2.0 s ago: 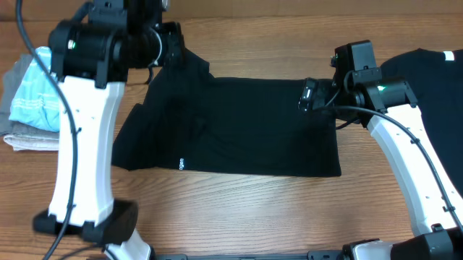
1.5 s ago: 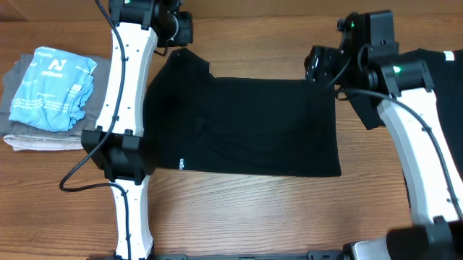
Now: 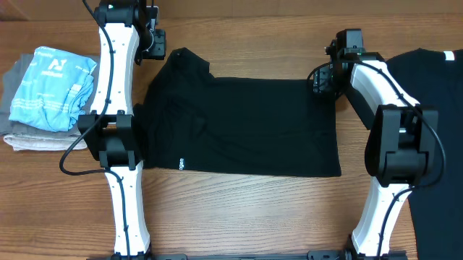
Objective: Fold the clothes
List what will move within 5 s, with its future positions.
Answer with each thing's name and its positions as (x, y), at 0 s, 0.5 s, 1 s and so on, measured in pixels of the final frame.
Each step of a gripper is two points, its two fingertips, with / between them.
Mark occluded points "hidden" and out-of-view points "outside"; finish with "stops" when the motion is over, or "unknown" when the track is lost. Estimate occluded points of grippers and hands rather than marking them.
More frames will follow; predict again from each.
robot's left gripper: (148, 54)/(161, 54) (148, 55)/(161, 55) (153, 53)/(163, 53) (165, 61)/(176, 63) (181, 51)/(193, 55) (181, 41)/(197, 45) (159, 43)/(177, 46) (165, 53)/(184, 56) (171, 54)/(187, 57) (179, 58)/(179, 58) (167, 59)/(167, 59)
robot's right gripper: (317, 87)/(339, 86) (317, 86)/(335, 85) (321, 87)/(328, 87) (321, 87)/(328, 87) (321, 87)/(328, 87) (320, 87)/(329, 87) (320, 87)/(329, 87) (320, 87)/(329, 87) (320, 87)/(329, 87) (324, 88)/(324, 88) (321, 88)/(321, 88)

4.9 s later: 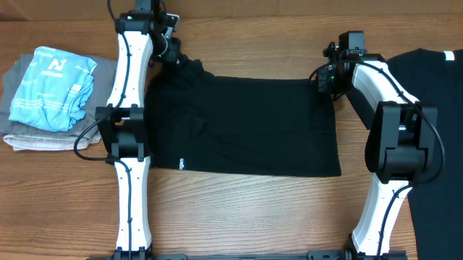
black T-shirt with white lettering: (226, 122) (226, 123) (226, 125) (225, 137) (222, 144) stops
robot's left gripper: (170, 57)/(170, 57) (163, 63)/(163, 63) (159, 62)/(159, 62) (152, 116)/(152, 116) (145, 134)/(146, 134) (140, 140)/(140, 140) (139, 141)/(139, 141) (130, 131)/(144, 128) (178, 108)/(178, 108) (190, 124)/(190, 124) (190, 127)/(190, 126)
robot's right gripper: (321, 88)/(321, 88) (325, 88)/(325, 88) (334, 93)/(334, 93) (334, 111)/(334, 111) (337, 131)/(337, 131) (333, 152)/(333, 152) (331, 166)/(331, 166) (328, 147)/(342, 152) (298, 141)/(298, 141) (293, 155)/(293, 155) (296, 171)/(298, 171)

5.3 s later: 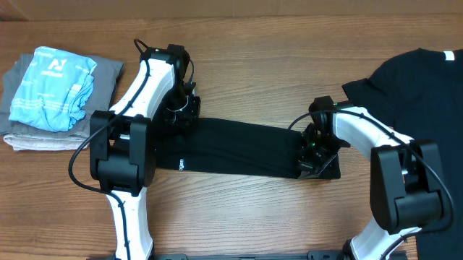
robot's left gripper: (189, 128)/(189, 128) (189, 128)/(190, 128) (189, 129)/(189, 129) (189, 127)/(189, 127) (181, 91)/(184, 91) (166, 92)/(175, 91) stops
robot's right gripper: (300, 179)/(300, 179) (312, 163)/(312, 163) (321, 174)/(321, 174) (326, 173)/(331, 175) (336, 153)/(342, 157) (331, 153)/(336, 157) (330, 158)/(335, 161) (330, 154)/(334, 157) (331, 151)/(332, 151) (335, 135)/(336, 136) (336, 130)/(346, 135)

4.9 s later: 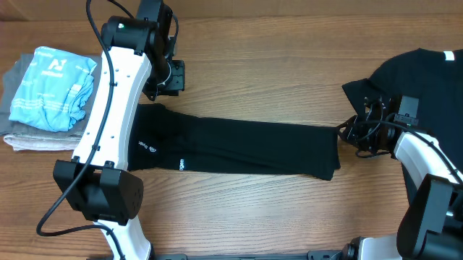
black T-shirt with white lettering: (220, 144) (220, 144) (227, 144) (236, 144) (252, 144) (244, 144) (233, 143) (226, 142) stops
robot's left gripper: (166, 92)/(173, 91) (112, 82)/(121, 79) (74, 93)/(109, 77) (73, 96)/(114, 77) stops
robot's right gripper: (336, 130)/(343, 134) (332, 142)/(345, 148) (326, 153)/(342, 156) (331, 154)/(332, 154) (368, 155)/(369, 156) (346, 141)/(347, 141) (292, 140)/(293, 140) (270, 139)/(271, 139) (262, 134)/(265, 134) (254, 135)/(271, 136) (273, 138)/(280, 138)

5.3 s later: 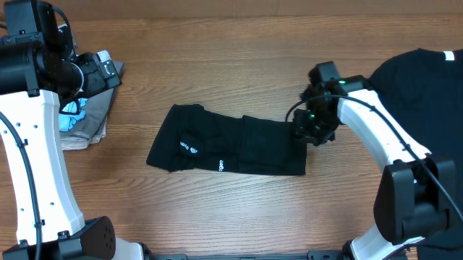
black T-shirt with white lettering: (224, 142) (224, 142) (224, 142) (276, 144) (286, 143) (275, 142) (270, 142) stops
robot's right gripper: (292, 140)/(303, 142) (296, 152)/(308, 154) (302, 153)/(302, 153) (354, 145)/(354, 145) (356, 121)/(356, 122) (304, 127)/(305, 127) (271, 130)/(273, 130) (259, 132)/(262, 132) (255, 134)/(273, 134) (280, 123)/(280, 123) (278, 120)/(278, 120)

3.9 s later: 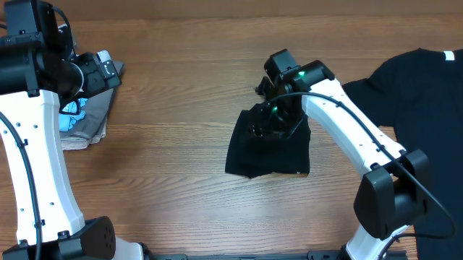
robot's left gripper: (73, 97)/(114, 77) (73, 97)/(114, 77) (73, 97)/(114, 77) (73, 97)/(114, 77) (73, 97)/(114, 77) (73, 97)/(114, 78) (73, 97)/(114, 78) (73, 97)/(114, 78) (73, 97)/(114, 78) (73, 97)/(114, 78) (67, 73)/(109, 54)
robot's right gripper: (250, 138)/(267, 139) (281, 124)/(281, 124) (277, 119)/(277, 119) (270, 122)/(273, 122) (266, 149)/(266, 149) (270, 173)/(270, 173) (260, 125)/(260, 125) (257, 119)/(257, 119) (264, 99)/(273, 101) (339, 102)/(376, 115) (347, 102)/(385, 115)

